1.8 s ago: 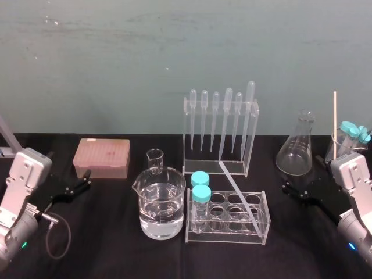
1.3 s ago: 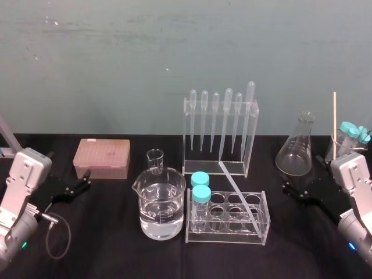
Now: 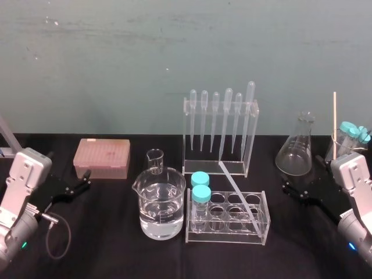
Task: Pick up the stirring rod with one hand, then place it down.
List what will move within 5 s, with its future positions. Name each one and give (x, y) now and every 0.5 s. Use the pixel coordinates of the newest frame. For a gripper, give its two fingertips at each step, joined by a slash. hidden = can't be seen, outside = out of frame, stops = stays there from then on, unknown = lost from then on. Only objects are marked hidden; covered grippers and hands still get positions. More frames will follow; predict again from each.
translucent white stirring rod: (241, 199) (241, 199) (241, 199) (241, 199) (241, 199) (241, 199) (242, 198) (242, 198) (246, 156) (269, 126) (271, 131)
robot's right gripper: (282, 174)/(314, 158) (279, 143)/(314, 124) (223, 172)/(247, 143) (212, 189)/(231, 166) (212, 190)/(231, 166) (215, 185)/(227, 170) (221, 179)/(224, 176) (223, 179)/(224, 176) (230, 132)/(233, 129) (262, 102)/(265, 100) (267, 110)/(269, 108)

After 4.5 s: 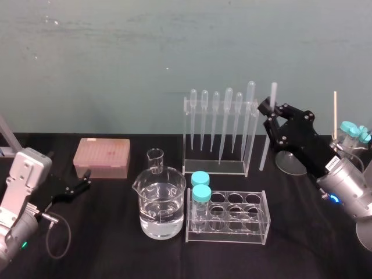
translucent white stirring rod: (269, 126) (271, 131) (273, 134) (273, 134) (273, 134) (273, 134) (272, 137) (271, 141) (265, 152) (258, 166) (252, 179)
robot's right gripper: (262, 102)/(265, 100) (267, 110)/(269, 108) (266, 109)/(269, 107) (266, 108)/(269, 106) (266, 108)/(269, 106) (266, 108)/(269, 106) (266, 108)/(269, 106) (264, 114)/(267, 112) (251, 135)/(253, 133) (246, 148)/(248, 146) (238, 158)/(240, 155)

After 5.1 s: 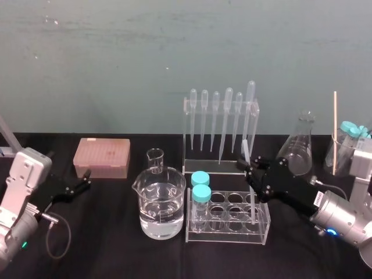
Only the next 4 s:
translucent white stirring rod: (251, 182) (245, 192) (245, 192) (244, 194) (242, 199) stops
robot's right gripper: (237, 161)/(238, 158) (230, 172)/(232, 170) (231, 172)/(232, 169) (228, 173)/(232, 166) (223, 179)/(235, 160) (228, 154)/(247, 126) (278, 138)/(303, 124) (282, 168)/(307, 158) (282, 165)/(308, 155)

